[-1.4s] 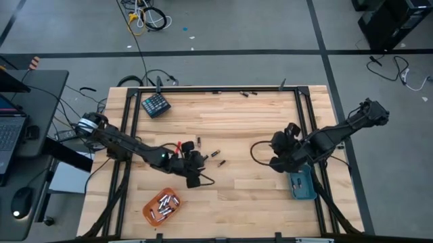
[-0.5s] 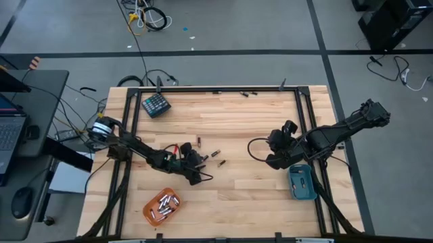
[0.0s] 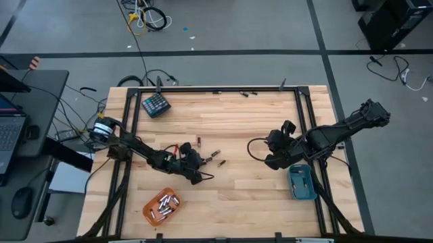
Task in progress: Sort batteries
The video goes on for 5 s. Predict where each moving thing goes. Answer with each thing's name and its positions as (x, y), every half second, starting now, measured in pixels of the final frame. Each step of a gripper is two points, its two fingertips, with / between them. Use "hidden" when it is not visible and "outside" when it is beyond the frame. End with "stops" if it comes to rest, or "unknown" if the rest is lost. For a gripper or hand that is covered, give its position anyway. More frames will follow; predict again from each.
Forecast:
black and copper battery: (208, 160) (214, 162) (220, 163) (225, 165) (224, 164) (239, 154) hidden hidden hidden hidden hidden
robot's left gripper: (204, 160)/(204, 161) (214, 163)/(214, 164) (217, 162)/(218, 163) (221, 164)/(221, 165) (221, 161)/(221, 165) (218, 154)/(220, 165) (215, 149)/(218, 159) (214, 149)/(217, 159) (215, 144)/(218, 153) (214, 151)/(217, 159) (214, 152)/(216, 156)
robot's right gripper: (265, 142)/(266, 140) (245, 156)/(245, 153) (236, 166)/(236, 161) (223, 170)/(223, 163) (223, 167)/(223, 165) (237, 154)/(237, 152) (291, 170)/(291, 169) (301, 174)/(303, 171) (273, 178)/(272, 173) (267, 173)/(266, 168) (266, 172)/(265, 167)

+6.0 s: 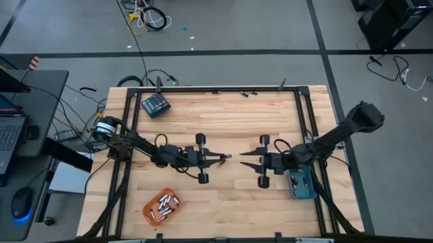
black and copper battery: (227, 157) (228, 159) (230, 158) (235, 150) hidden hidden hidden hidden hidden hidden hidden
black and copper battery: (221, 163) (221, 163) (221, 163) (221, 163) (221, 163) (221, 163) (221, 163) (221, 163) (222, 163) (227, 163) (229, 167)
robot's left gripper: (224, 155)/(224, 156) (227, 159)/(227, 160) (226, 159)/(226, 162) (228, 156)/(229, 163) (221, 150)/(222, 159) (215, 150)/(216, 159) (221, 161)/(220, 169) (221, 161)/(222, 169) (220, 162)/(221, 162) (230, 159)/(230, 160) (229, 165)/(229, 165)
robot's right gripper: (240, 161)/(241, 155) (226, 165)/(227, 155) (227, 162)/(227, 159) (234, 151)/(235, 149) (279, 169)/(280, 168) (294, 175)/(297, 174) (277, 172)/(281, 169) (267, 171)/(270, 166) (263, 165)/(265, 160) (247, 165)/(249, 157) (231, 173)/(233, 164)

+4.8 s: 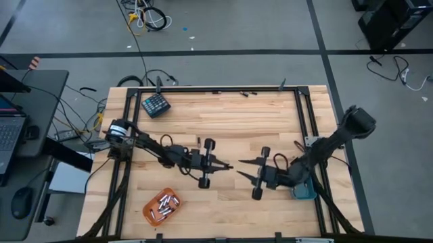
black and copper battery: (229, 167) (230, 168) (243, 170) (264, 173) (286, 176) (265, 176) hidden hidden hidden (298, 191) (298, 191)
robot's left gripper: (229, 165)/(229, 165) (229, 168)/(229, 168) (230, 165)/(230, 166) (234, 163)/(232, 173) (229, 146)/(232, 155) (226, 143)/(228, 153) (202, 144)/(207, 151) (194, 135)/(200, 139) (193, 139)/(200, 142) (194, 140)/(201, 145) (197, 144)/(199, 146)
robot's right gripper: (237, 170)/(239, 161) (228, 171)/(230, 162) (229, 167)/(229, 165) (265, 149)/(266, 148) (285, 175)/(285, 174) (257, 179)/(257, 178) (293, 182)/(293, 181) (308, 184)/(309, 183) (304, 182)/(305, 180) (301, 180)/(303, 177) (298, 178)/(300, 175)

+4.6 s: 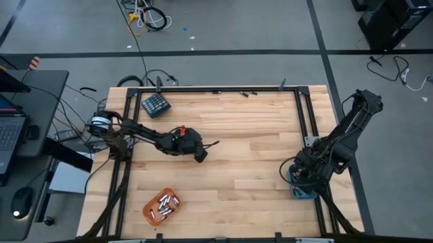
black and copper battery: hidden hidden (221, 146) (229, 160) (228, 163) (231, 162) (252, 161) hidden hidden (297, 174) (297, 174)
robot's left gripper: (195, 141)/(201, 146) (198, 144)/(198, 145) (216, 147)/(217, 147) (229, 159)/(229, 160) (227, 163)/(227, 164) (228, 160)/(227, 164) (229, 153)/(229, 161) (228, 152)/(228, 160) (228, 153)/(228, 161) (220, 143)/(220, 151) (195, 120)/(198, 128)
robot's right gripper: (301, 180)/(302, 177) (296, 177)/(298, 174) (273, 163)/(274, 159) (241, 168)/(243, 160) (225, 169)/(228, 159) (223, 163)/(224, 160) (245, 155)/(246, 153) (288, 179)/(288, 177) (298, 178)/(302, 173) (268, 150)/(270, 148) (241, 108)/(241, 108)

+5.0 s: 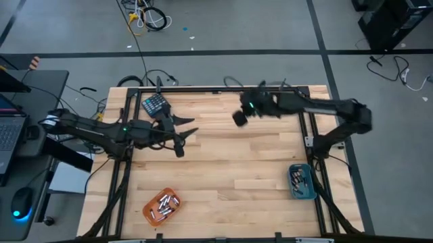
black and copper battery: hidden (244, 94) (244, 94) (236, 106) hidden hidden hidden hidden hidden hidden hidden
robot's left gripper: (195, 120)/(198, 128) (184, 110)/(188, 117) (179, 104)/(184, 110) (177, 99)/(183, 105) (180, 103)/(184, 110) (180, 118)/(182, 125) (168, 114)/(171, 121) (171, 119)/(174, 126) (172, 122)/(175, 129) (176, 124)/(178, 131) (176, 124)/(178, 131)
robot's right gripper: (241, 108)/(241, 108) (236, 92)/(236, 92) (245, 90)/(245, 90) (240, 96)/(240, 96) (227, 118)/(228, 117) (217, 140)/(219, 133) (209, 152)/(212, 144) (210, 155)/(213, 147) (225, 169)/(224, 160) (225, 173)/(224, 166) (225, 172)/(225, 171)

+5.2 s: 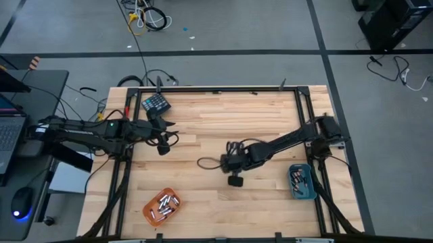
black and copper battery: (253, 93) (253, 93) (253, 93) (253, 93) (253, 93) hidden hidden hidden (253, 93) hidden (245, 107)
robot's right gripper: (228, 167)/(228, 166) (282, 155)/(283, 154) (296, 176)/(297, 175) (279, 168)/(285, 167) (253, 115)/(256, 114) (246, 89)/(246, 89) (250, 91)/(250, 91) (250, 96)/(250, 96) (253, 87)/(253, 87) (253, 95)/(253, 95) (241, 96)/(241, 96)

